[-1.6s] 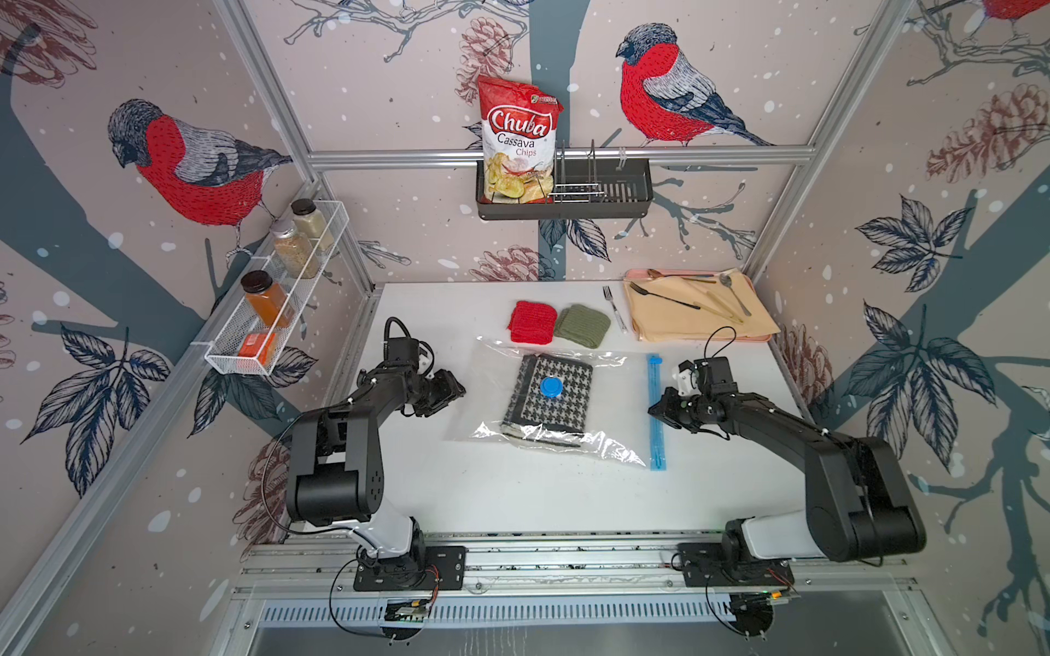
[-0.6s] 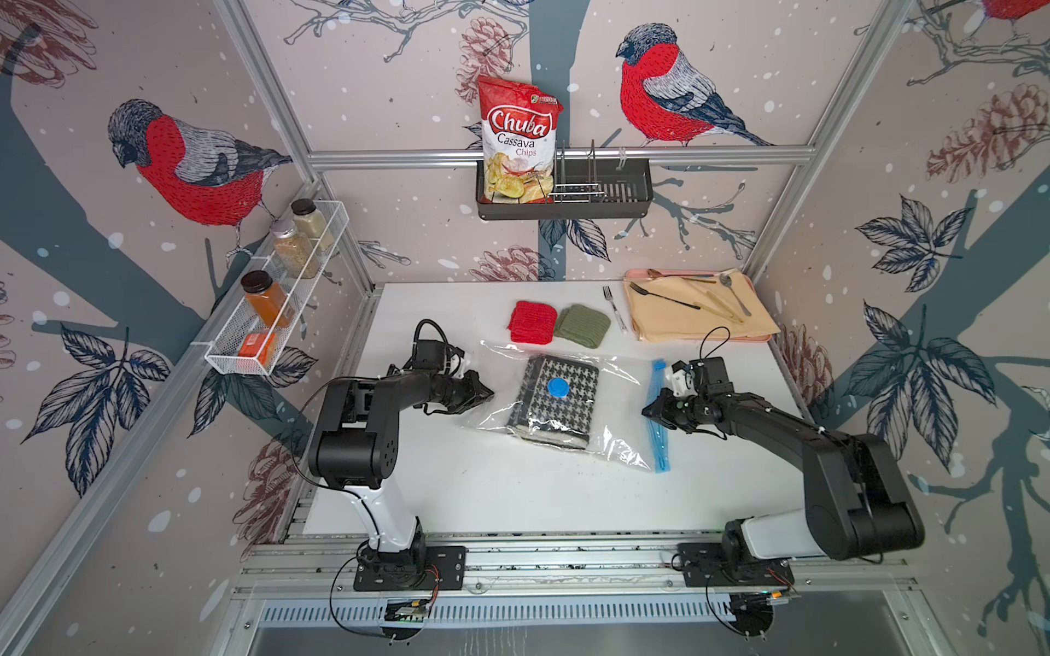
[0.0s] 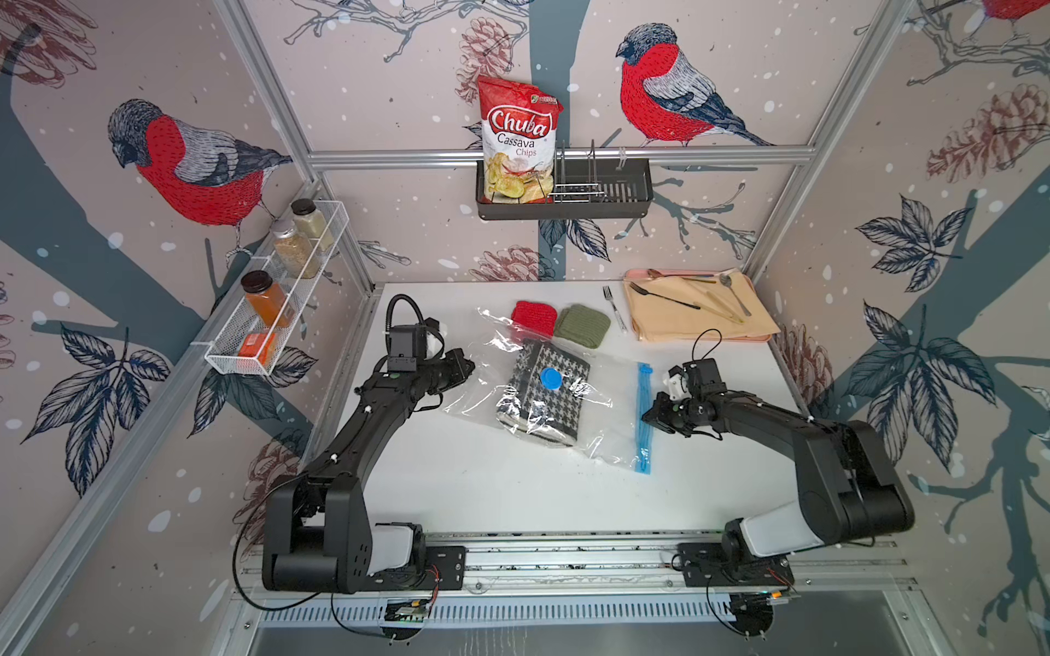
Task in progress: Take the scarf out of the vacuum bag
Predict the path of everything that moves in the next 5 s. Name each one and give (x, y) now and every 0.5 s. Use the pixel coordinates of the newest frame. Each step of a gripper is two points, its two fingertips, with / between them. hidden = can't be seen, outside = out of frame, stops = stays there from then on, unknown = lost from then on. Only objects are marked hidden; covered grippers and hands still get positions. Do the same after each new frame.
clear vacuum bag with blue zip: (550, 392) (552, 372) (559, 362) (562, 367) (545, 384) (520, 418) stops
black and white houndstooth scarf: (545, 392) (557, 385) (570, 387) (576, 399) (568, 407) (551, 421) stops
robot's left gripper: (472, 365)/(472, 365) (485, 335)/(486, 335) (552, 324)/(553, 324) (561, 312)/(562, 312) (505, 311)/(506, 311) (437, 400)/(451, 396) (420, 381)/(447, 372) (498, 402)/(510, 395) (497, 417)/(507, 412) stops
robot's right gripper: (642, 418)/(643, 419) (622, 414)/(623, 414) (608, 407)/(609, 407) (595, 416)/(595, 416) (595, 415)/(596, 415) (598, 418)/(599, 418) (594, 411)/(595, 411) (591, 400)/(605, 406) (615, 393)/(616, 394) (605, 407)/(606, 407) (590, 413)/(594, 415)

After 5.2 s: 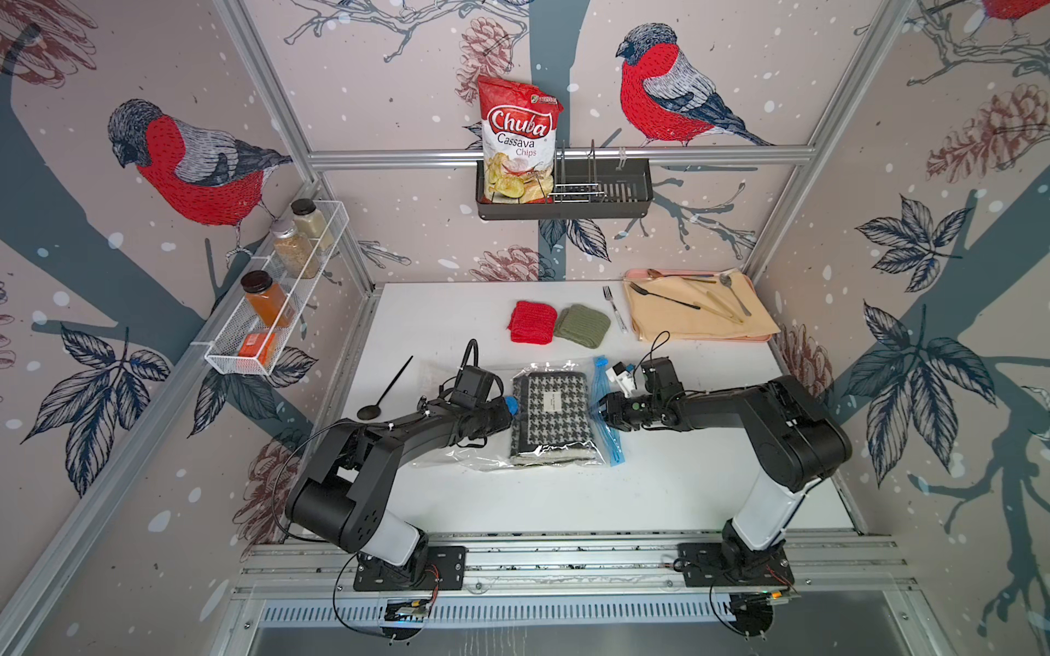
robot's left gripper: (501, 422)/(511, 418) (496, 405)/(509, 400) (484, 393)/(503, 386) (469, 379)/(488, 371) (462, 381)/(481, 373) (458, 377)/(477, 369) (450, 376)/(468, 366) (436, 369)/(454, 357) (450, 376)/(466, 367) (448, 385)/(467, 376) (453, 381)/(475, 373)
robot's right gripper: (585, 414)/(594, 419) (584, 410)/(594, 419) (588, 404)/(601, 412) (593, 403)/(607, 411) (609, 398)/(626, 407) (621, 391)/(639, 400) (600, 394)/(610, 398) (592, 397)/(601, 399) (598, 405)/(599, 405) (613, 398)/(614, 398) (613, 401)/(614, 401)

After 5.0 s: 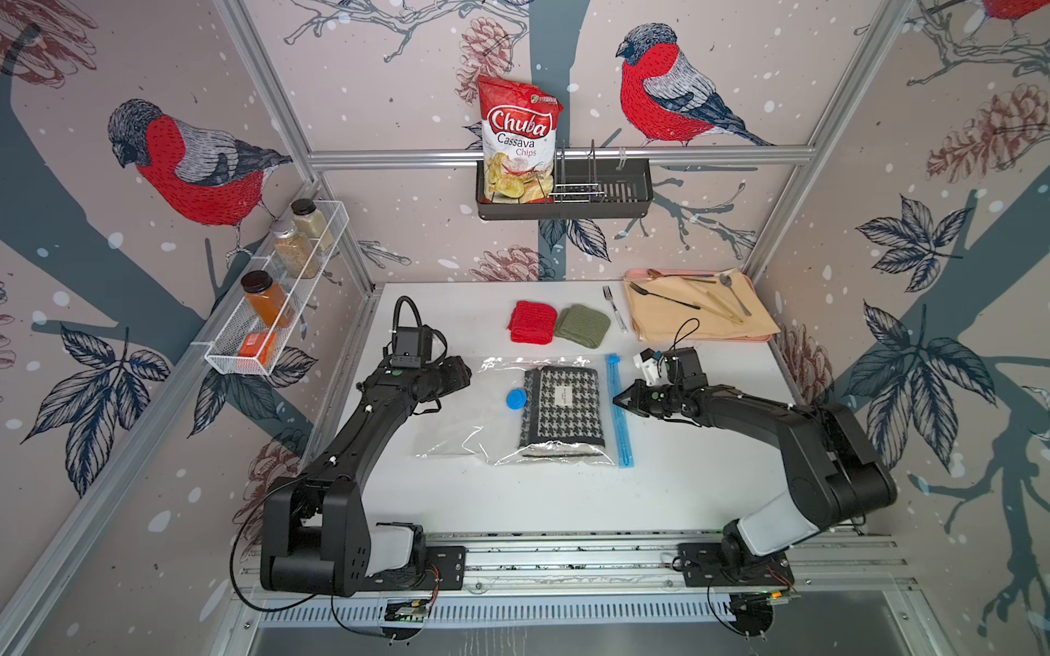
robot's left gripper: (450, 381)/(471, 372) (491, 398)/(513, 392) (501, 395)/(521, 389) (505, 399)/(524, 394) (510, 400)/(523, 396) stops
robot's right gripper: (613, 401)/(614, 401) (617, 396)/(626, 401) (624, 400)/(630, 403) (625, 401)/(631, 405) (623, 403)/(629, 407) (614, 403)/(620, 407) (599, 404)/(607, 410) (596, 403)/(603, 412) (584, 407)/(591, 416) (565, 407)/(571, 415) (578, 406)/(579, 408)

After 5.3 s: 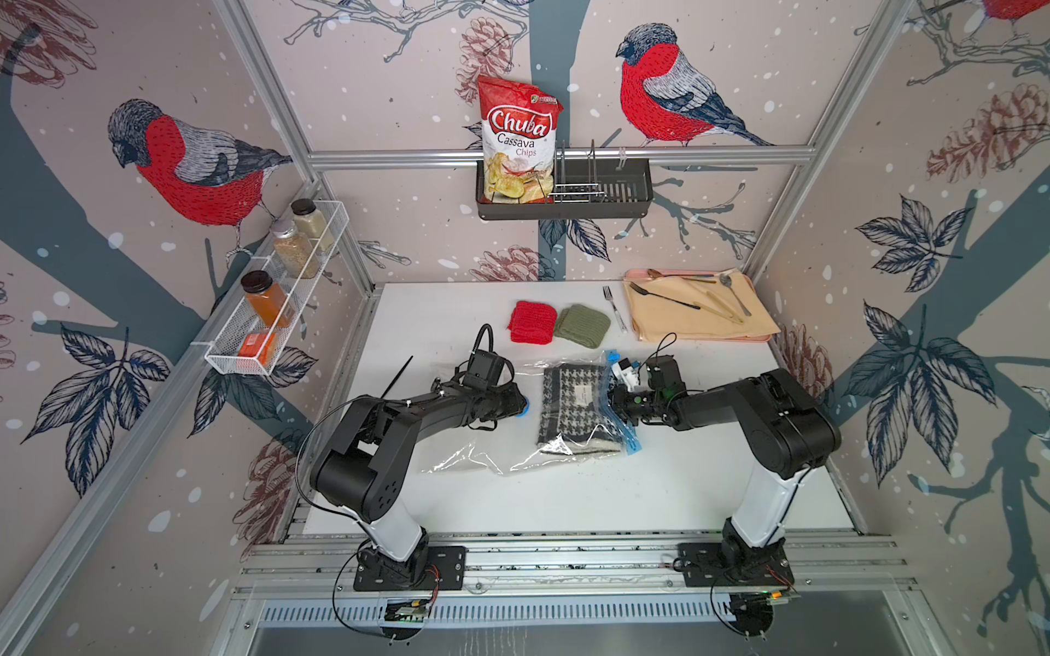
robot's left gripper: (512, 406)/(524, 402) (513, 406)/(524, 402) (506, 404)/(518, 400) (503, 402)/(516, 399) (502, 402)/(514, 399) (501, 402)/(513, 399) (496, 407)/(508, 403) (494, 408)/(507, 404) stops

